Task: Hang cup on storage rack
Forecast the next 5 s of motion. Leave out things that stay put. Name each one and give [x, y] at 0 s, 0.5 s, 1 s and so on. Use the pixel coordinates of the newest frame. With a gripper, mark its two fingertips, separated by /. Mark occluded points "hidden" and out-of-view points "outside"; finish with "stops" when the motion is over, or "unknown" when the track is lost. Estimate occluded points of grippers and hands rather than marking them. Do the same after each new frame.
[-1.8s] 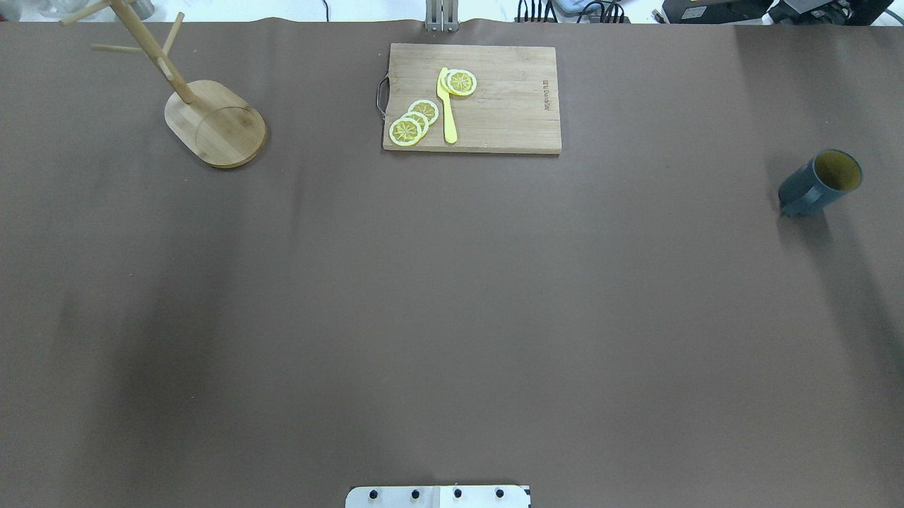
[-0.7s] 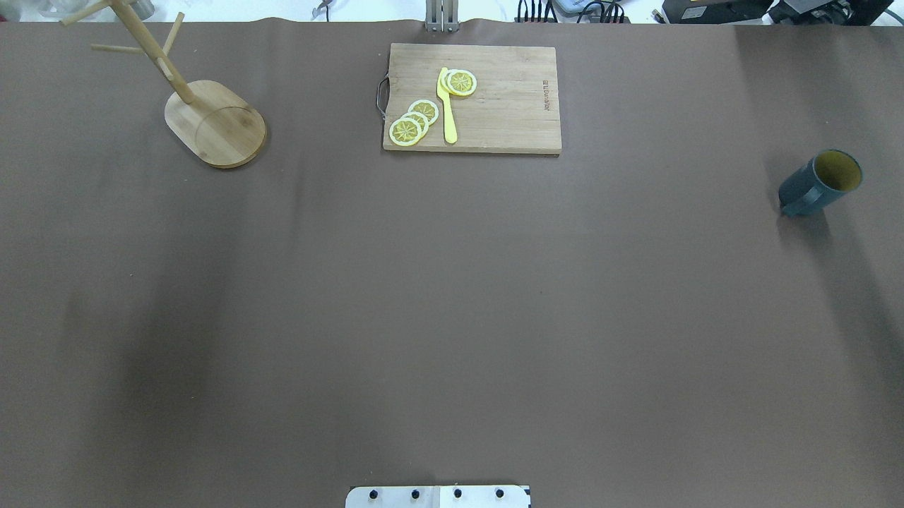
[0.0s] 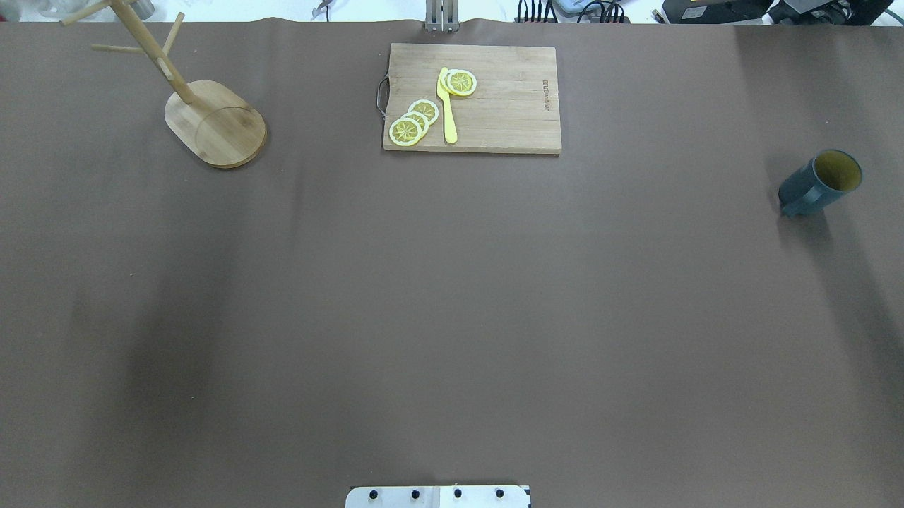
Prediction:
blue mug: [819, 183] [819, 183] [819, 183] [819, 183] [813, 183] [785, 167] [649, 190] [581, 220] [520, 251] [458, 282] [451, 286]
robot's left gripper: outside outside outside outside outside outside outside outside outside outside outside/[17, 210]
robot's right gripper: outside outside [846, 171]/[892, 164] [830, 176]/[864, 170] [839, 177]/[844, 176] [813, 162]/[815, 161] [675, 191]/[677, 191] [531, 236]/[533, 236] [485, 277]/[488, 277] [476, 291]/[480, 291] [461, 253]/[508, 264]

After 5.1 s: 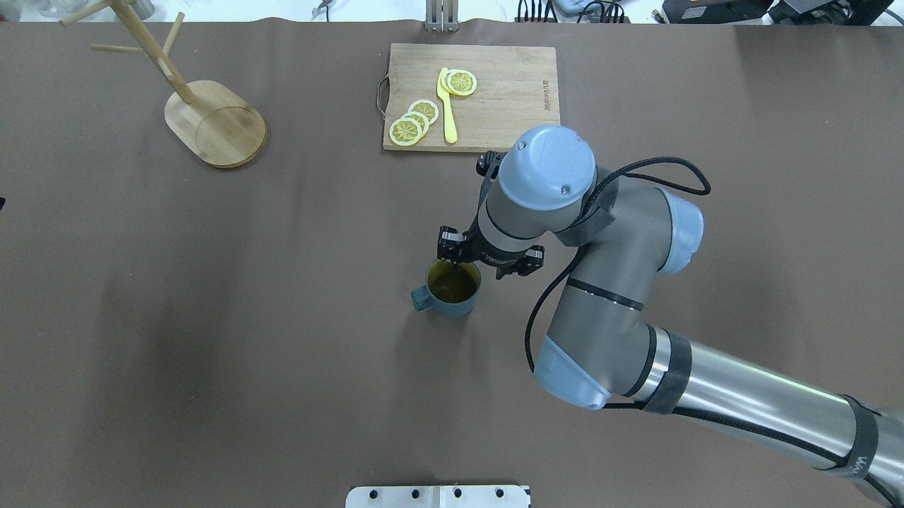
robot's left gripper: [1, 196]/[35, 214] [142, 198]/[162, 224] [254, 230]/[274, 259] [351, 253]/[369, 292] [395, 277]/[414, 325] [401, 281]/[416, 330] [408, 280]/[421, 327] [409, 272]/[423, 316] [411, 274]/[424, 319] [418, 278]/[433, 324] [416, 285]/[429, 323]
robot's right gripper: [471, 238]/[525, 251] [553, 202]/[609, 211] [643, 176]/[698, 179] [752, 161]/[807, 159] [843, 152]/[898, 145] [866, 154]/outside [875, 159]/outside [878, 163]/outside stops

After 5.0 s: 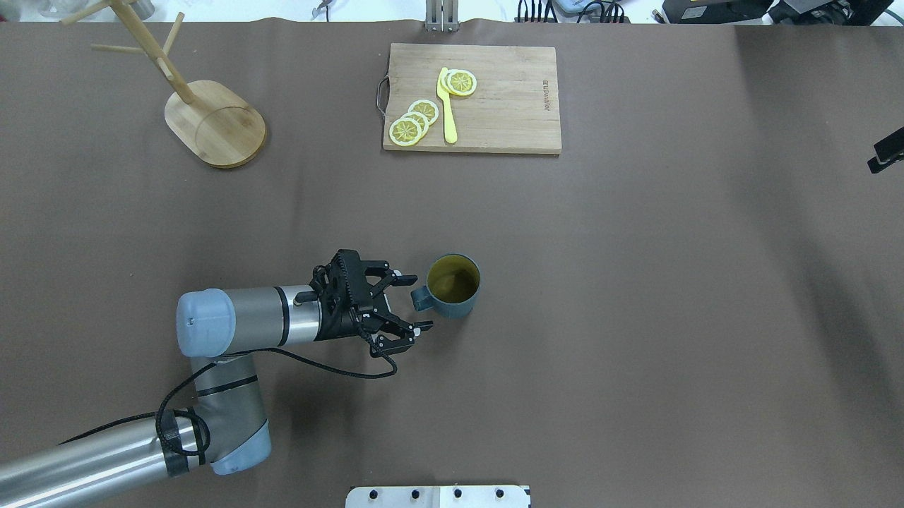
blue mug: [451, 286] [449, 283] [430, 239] [409, 190] [364, 130] [303, 62] [257, 23] [231, 10] [212, 6] [195, 3] [183, 4]
robot's left gripper: [416, 285]/[429, 323] [420, 292]/[428, 315] [422, 282]/[426, 293] [402, 224]/[409, 231] [352, 156]/[359, 157] [296, 91]/[300, 85] [242, 38]/[241, 26] [220, 6]/outside outside outside outside
robot's right gripper: [880, 167]/outside [881, 168]/outside [881, 169]/outside [887, 175]/outside [895, 179]/outside stops

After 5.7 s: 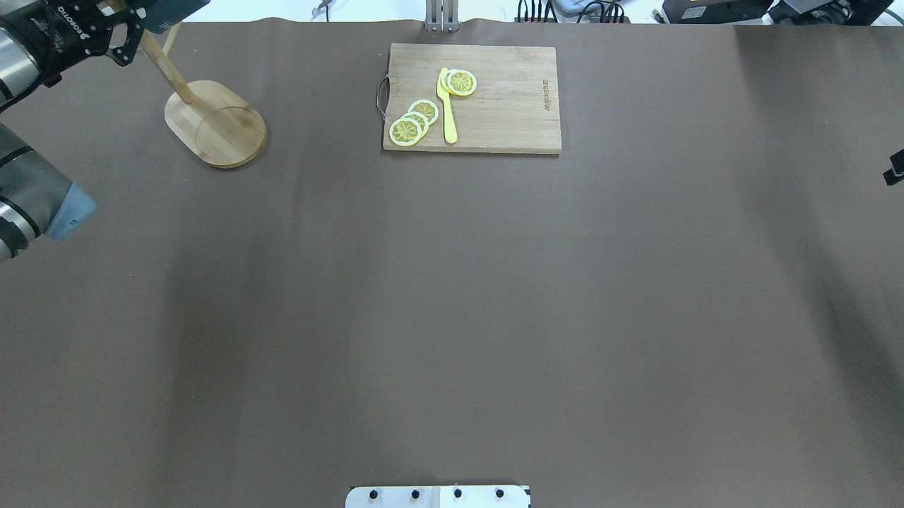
robot's left gripper: outside [153, 3]/outside [161, 28]/outside [143, 54]/outside [76, 50]/outside outside outside outside outside outside outside
robot's right gripper: [896, 178]/outside [895, 178]/outside [895, 177]/outside [894, 177]/outside [896, 179]/outside [897, 182]/outside [899, 180]/outside outside outside outside outside

